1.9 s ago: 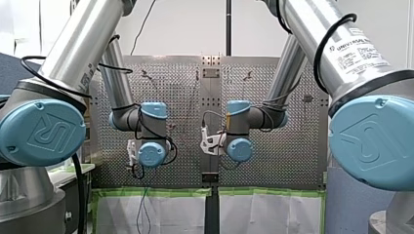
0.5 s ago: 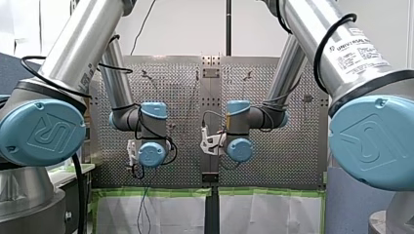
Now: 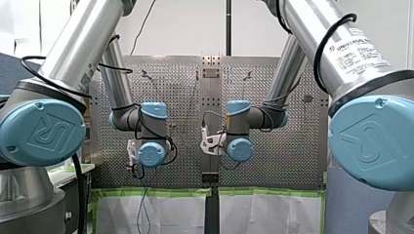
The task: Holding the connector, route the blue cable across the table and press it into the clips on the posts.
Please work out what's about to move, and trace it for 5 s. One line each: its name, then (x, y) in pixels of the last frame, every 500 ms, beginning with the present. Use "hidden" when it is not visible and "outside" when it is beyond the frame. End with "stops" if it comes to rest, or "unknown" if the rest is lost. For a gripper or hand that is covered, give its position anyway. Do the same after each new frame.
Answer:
blue cable with connector: (146, 189) (146, 189) (145, 188) (145, 187) (144, 187) (144, 187) (144, 185) (142, 176) (139, 166) (135, 157) (134, 153)
robot's left gripper: (169, 141) (169, 141) (169, 140) (169, 138) (169, 138) (169, 138) (165, 137) (163, 121) (157, 108) (148, 88) (147, 82)
robot's right gripper: (221, 139) (221, 139) (221, 139) (221, 139) (215, 148) (216, 163) (211, 149) (200, 125) (191, 104) (187, 97) (183, 93)

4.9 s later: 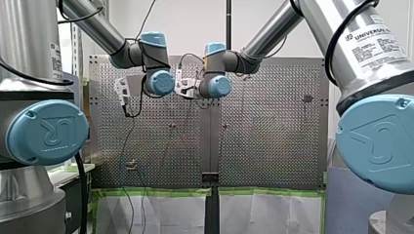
blue cable with connector: (134, 153) (135, 151) (133, 150) (129, 150) (125, 150) (122, 150) (124, 152) stops
robot's left gripper: (146, 82) (146, 82) (143, 75) (137, 71) (132, 67) (130, 69) (131, 71) (133, 76) (131, 75) (128, 79) (129, 84)
robot's right gripper: (184, 94) (180, 85) (177, 85) (175, 75) (173, 75) (174, 76) (176, 76) stops

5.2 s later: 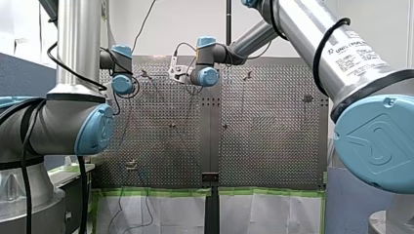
blue cable with connector: (126, 153) (127, 150) (128, 146) (129, 144) (129, 148) (130, 151) (131, 153) stops
robot's left gripper: (130, 85) (133, 87) (140, 69) (145, 59) (148, 68) (153, 72) (156, 76) (154, 79) (154, 79) (153, 88) (154, 96)
robot's right gripper: (178, 77) (178, 77) (180, 78) (180, 78) (180, 78) (180, 78) (180, 78) (179, 78) (181, 79) (182, 86) (187, 102)

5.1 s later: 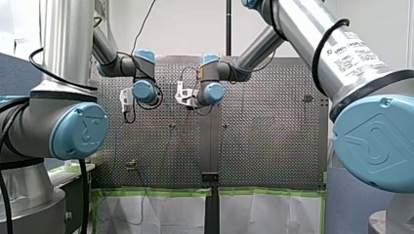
blue cable with connector: (128, 154) (130, 152) (131, 146) (131, 139) (131, 136) (131, 134) (131, 133) (132, 129) stops
robot's left gripper: (155, 97) (156, 116) (159, 125) (161, 125) (163, 125) (163, 131) (163, 123) (160, 120) (156, 123) (155, 124) (161, 120)
robot's right gripper: (188, 105) (190, 118) (191, 124) (194, 126) (197, 125) (199, 125) (203, 125) (207, 122) (207, 121) (210, 122) (211, 122)

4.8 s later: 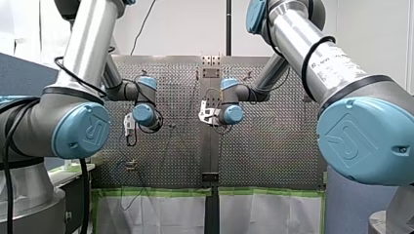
blue cable with connector: (133, 128) (134, 128) (135, 128) (136, 129) (136, 130) (136, 131) (137, 132) (137, 131) (138, 129) (139, 126) (141, 123)
robot's left gripper: (158, 123) (166, 112) (174, 113) (177, 120) (180, 124) (183, 124) (181, 131) (183, 129) (183, 122) (180, 113) (181, 99)
robot's right gripper: (211, 122) (210, 122) (210, 122) (210, 122) (211, 122) (211, 122) (211, 122) (211, 122) (212, 121) (214, 106) (215, 100)

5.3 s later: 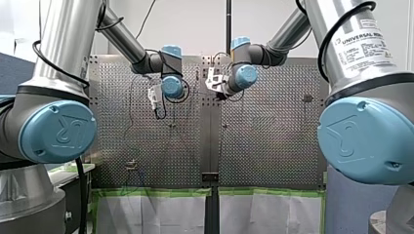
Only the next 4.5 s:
blue cable with connector: (142, 121) (147, 115) (150, 112) (151, 112) (152, 112) (152, 112) stops
robot's left gripper: (180, 91) (180, 75) (180, 72) (181, 71) (182, 72) (184, 74) (186, 78) (185, 77) (183, 80) (183, 85)
robot's right gripper: (218, 95) (221, 78) (220, 76) (223, 73) (224, 75) (226, 77) (229, 75) (232, 77) stops

